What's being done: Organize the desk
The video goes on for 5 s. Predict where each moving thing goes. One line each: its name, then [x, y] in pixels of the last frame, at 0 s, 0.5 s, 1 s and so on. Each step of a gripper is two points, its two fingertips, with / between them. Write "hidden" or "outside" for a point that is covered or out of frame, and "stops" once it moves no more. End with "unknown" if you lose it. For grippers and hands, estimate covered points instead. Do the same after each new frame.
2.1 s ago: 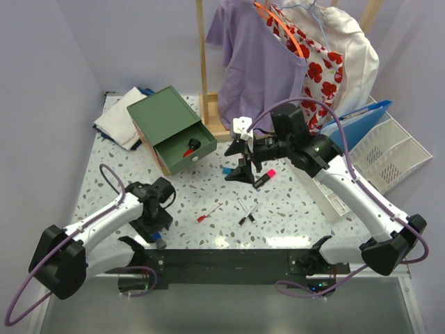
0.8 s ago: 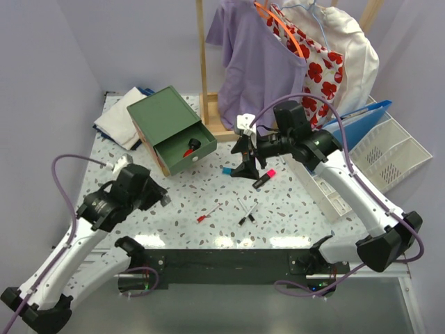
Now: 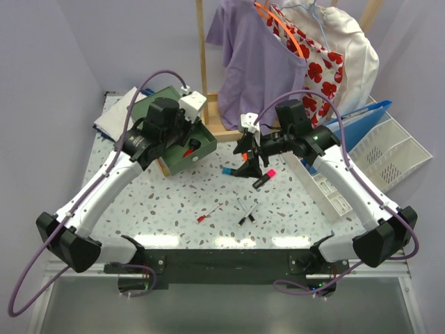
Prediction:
green drawer: [184, 146] [184, 146] [184, 146] [184, 146] [181, 143] [176, 133] [174, 128] [172, 124] stops
robot's left gripper: [183, 125]/[190, 130] [183, 133]/[193, 142] [166, 117]/[189, 130] [131, 135]/[157, 131] [144, 138]/[156, 133] [149, 133]/[155, 131] stops
robot's right gripper: [234, 174]/[233, 153] [235, 175]/[233, 154] [227, 195]/[219, 175] [205, 180]/[205, 180] [200, 174]/[200, 174] [188, 152]/[188, 151] [186, 151]/[187, 141] [188, 149]/[195, 135] [184, 153]/[199, 144] [183, 149]/[198, 144] [183, 148]/[191, 145]

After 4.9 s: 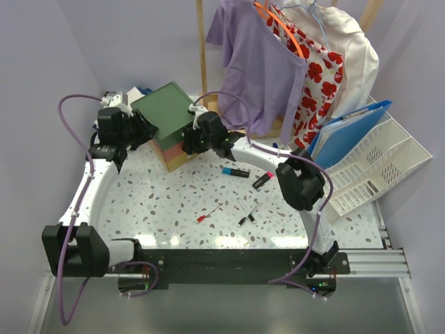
orange drawer: [176, 141] [177, 142] [187, 149] [190, 151] stops
robot's left gripper: [150, 132]/[157, 129] [150, 132]/[157, 128] [150, 132]/[157, 128] [146, 133]/[161, 126] [136, 123]/[158, 118] [147, 131]/[169, 136] [177, 154]/[195, 167] [178, 165]/[195, 180] [171, 159]/[190, 174] [168, 158]/[188, 173] [167, 158]/[187, 172]
robot's right gripper: [183, 148]/[192, 145] [185, 148]/[189, 147] [198, 160]/[202, 159] [200, 168]/[213, 160] [215, 178]/[221, 157] [240, 179]/[242, 155] [249, 185]/[248, 161] [251, 173]/[257, 155] [253, 159]/[261, 146] [258, 153]/[263, 145] [256, 151]/[258, 149]

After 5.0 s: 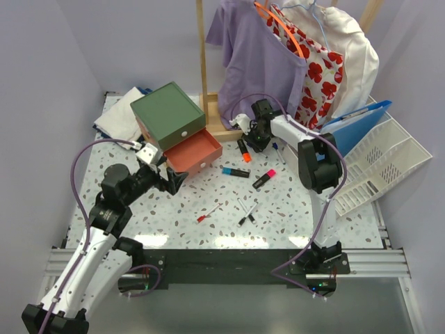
blue-capped white marker: hidden [261, 157] [238, 158] hidden hidden hidden hidden [191, 157] stops
robot's left gripper: [167, 158]/[187, 172] [167, 157]/[187, 172] [162, 156]/[183, 169] [142, 152]/[168, 161] [134, 153]/[162, 160] [158, 156]/[180, 169] [198, 182]/[212, 199] [206, 202]/[224, 218] [203, 199]/[219, 213] [207, 206]/[215, 213] [213, 211]/[214, 212]
robot's right gripper: [256, 151]/[258, 149] [259, 160]/[259, 159] [237, 160]/[237, 158] [199, 155]/[199, 153] [193, 153]/[190, 141] [216, 158]/[217, 135] [248, 173]/[254, 152] stops

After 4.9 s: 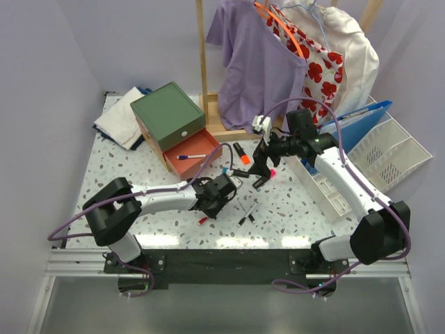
red-capped white marker: [211, 214] [211, 200] hidden hidden hidden [181, 145] stops
blue-capped white marker: hidden hidden hidden hidden hidden hidden [280, 153] [280, 153] [280, 153] [274, 154] [257, 154]
robot's left gripper: [212, 211]/[214, 213] [213, 202]/[215, 203] [199, 153]/[200, 154] [187, 135]/[194, 142] [175, 133]/[193, 146] [156, 159]/[179, 170] [153, 155]/[177, 166] stops
robot's right gripper: [248, 172]/[255, 151] [249, 172]/[255, 150] [249, 172]/[255, 150] [249, 172]/[255, 150] [250, 172]/[256, 150] [253, 162]/[267, 144] [259, 150]/[272, 140] [271, 151]/[279, 145] [271, 152]/[279, 147] [271, 152]/[272, 151] [257, 159]/[257, 158]

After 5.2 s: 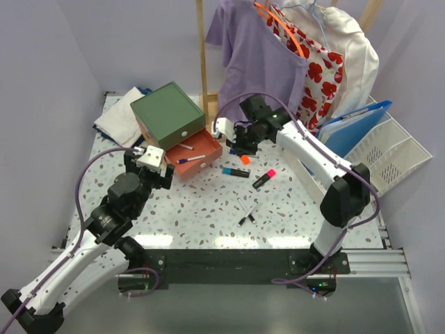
blue-capped white marker: [244, 154] hidden hidden hidden [190, 156] stops
black-capped white marker: [248, 214] [248, 214] [248, 214] [248, 214] [248, 214] [248, 214] [248, 214] [247, 213] [242, 201] [213, 152] [205, 152]
robot's left gripper: [145, 154]/[170, 163] [130, 155]/[158, 159] [130, 154]/[159, 159] [147, 154]/[174, 164] [170, 161]/[192, 175] [170, 164]/[192, 178] [161, 163]/[185, 175] [160, 162]/[184, 174] [155, 161]/[180, 172] [147, 160]/[173, 168] [145, 159]/[172, 168]
robot's right gripper: [238, 153]/[238, 153] [196, 154]/[195, 152] [188, 159]/[185, 143] [220, 166]/[220, 139] [244, 182]/[245, 156] [258, 209]/[249, 190] [256, 210]/[248, 198] [255, 210]/[252, 206] [254, 205]/[252, 204] [213, 147]/[212, 145] [204, 149]/[203, 136]

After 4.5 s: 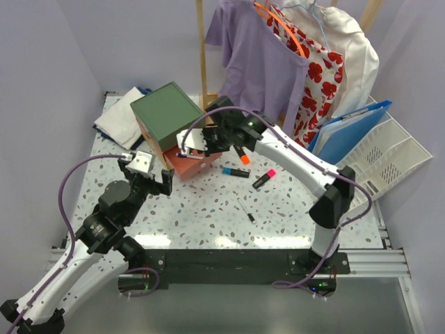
black-capped white marker: [246, 211] [246, 211] [246, 211] [246, 211] [246, 211] [246, 211] [247, 210] [235, 208] hidden hidden hidden
robot's left gripper: [146, 160]/[173, 168] [145, 159]/[172, 168] [160, 165]/[185, 174] [207, 184]/[224, 190] [240, 203]/[259, 199] [243, 208]/[251, 205] [244, 205]/[248, 204] [237, 205]/[239, 205] [209, 179]/[211, 180] [193, 142]/[195, 143] [191, 130]/[204, 142]
robot's right gripper: [210, 146]/[209, 143] [204, 149]/[202, 135] [218, 157]/[221, 131] [257, 164]/[272, 145] [269, 153]/[289, 137] [269, 152]/[289, 137] [270, 152]/[290, 137] [270, 152]/[290, 137] [270, 152]/[290, 137] [271, 152]/[290, 137] [268, 156]/[286, 140]

